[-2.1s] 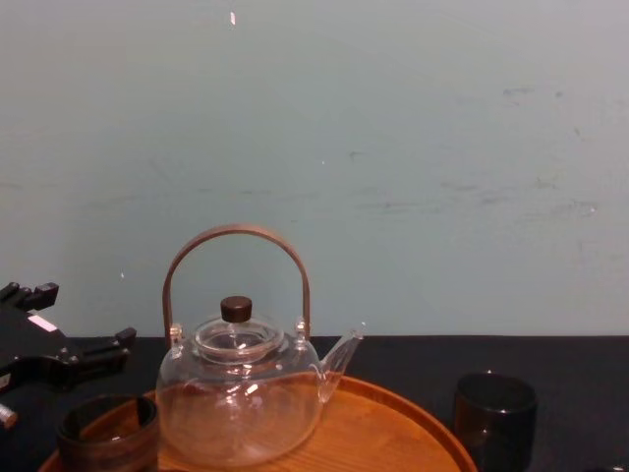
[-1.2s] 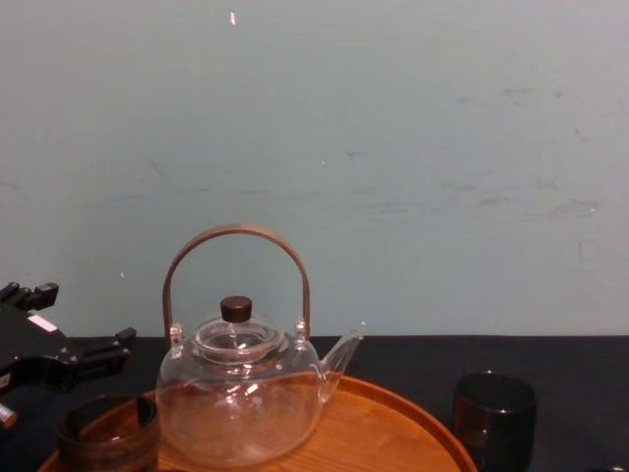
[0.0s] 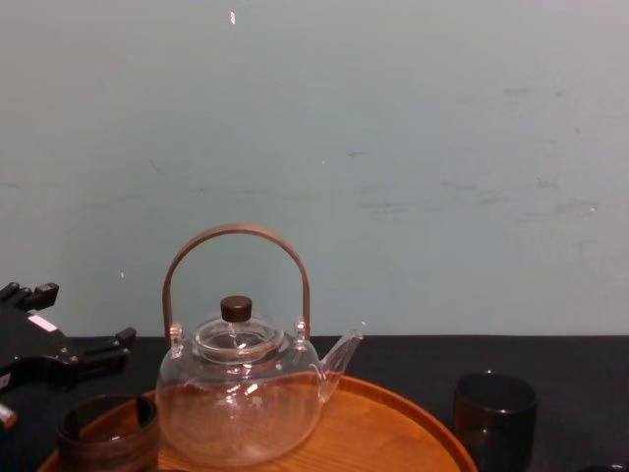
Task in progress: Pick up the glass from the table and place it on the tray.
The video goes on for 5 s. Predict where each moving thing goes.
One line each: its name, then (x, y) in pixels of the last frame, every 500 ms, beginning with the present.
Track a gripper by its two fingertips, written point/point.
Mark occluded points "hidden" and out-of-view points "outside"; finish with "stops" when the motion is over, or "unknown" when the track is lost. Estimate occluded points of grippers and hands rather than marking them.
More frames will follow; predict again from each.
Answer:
dark tinted glass: hidden hidden hidden hidden hidden hidden (510, 424) (455, 438) (400, 453) (355, 465) (354, 469)
right gripper: outside outside outside outside outside outside (481, 433)/(518, 379) (433, 447)/(462, 403) (384, 461)/(405, 427) (346, 470)/(360, 451) (346, 470)/(360, 468)

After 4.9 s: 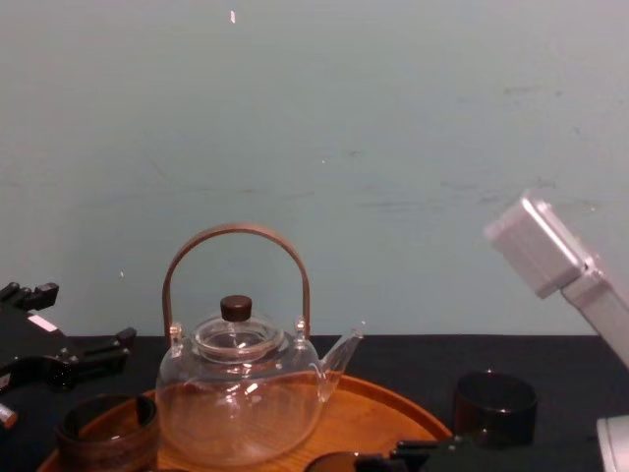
right gripper: (345, 470)/(360, 467) (348, 470)/(363, 470) (351, 470)/(366, 470) (351, 470)/(369, 470) (365, 470)/(383, 462) (426, 470)/(455, 435) (517, 449)/(551, 387) (557, 411)/(609, 372) (567, 429)/(624, 396) (536, 425)/(595, 392) (505, 422)/(565, 389)

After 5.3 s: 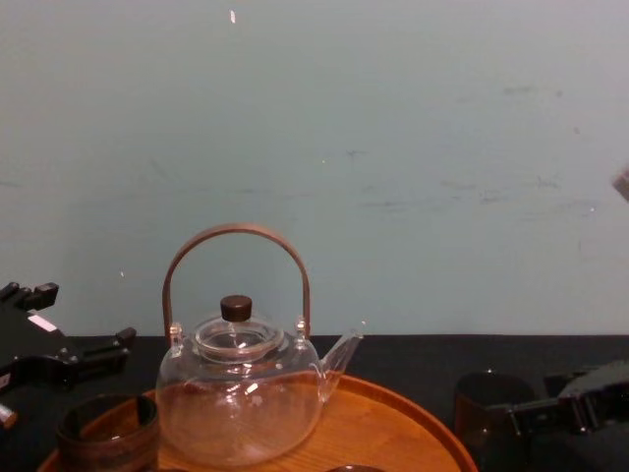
dark tinted glass: (494, 423) (495, 421) (495, 420) (495, 420) (493, 420) (492, 420) (491, 420) (501, 393) (459, 333) (433, 362) (407, 391)
right gripper: (486, 420)/(547, 386) (481, 417)/(538, 387) (471, 419)/(527, 387) (464, 417)/(519, 388) (457, 422)/(511, 391) (458, 422)/(508, 392) (458, 422)/(508, 392) (471, 391)/(519, 362) (430, 332)/(479, 301) (404, 364)/(451, 328) (379, 396)/(423, 356)

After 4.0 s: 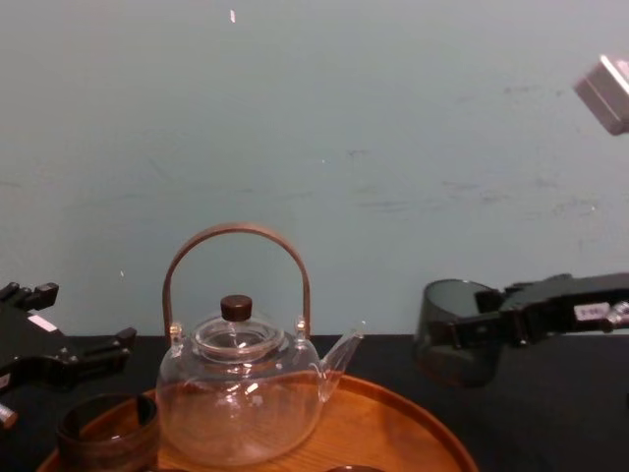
dark tinted glass: (459, 333) (433, 362) (407, 391) (387, 416) (388, 424) (389, 431) (388, 433) stops
right gripper: (430, 332)/(479, 301) (404, 364)/(451, 328) (379, 396)/(423, 356) (358, 424)/(401, 379) (359, 434)/(402, 389) (360, 442)/(404, 396) (361, 441)/(406, 393) (374, 441)/(420, 391) (436, 435)/(478, 382) (502, 373)/(550, 327) (520, 322)/(588, 292)

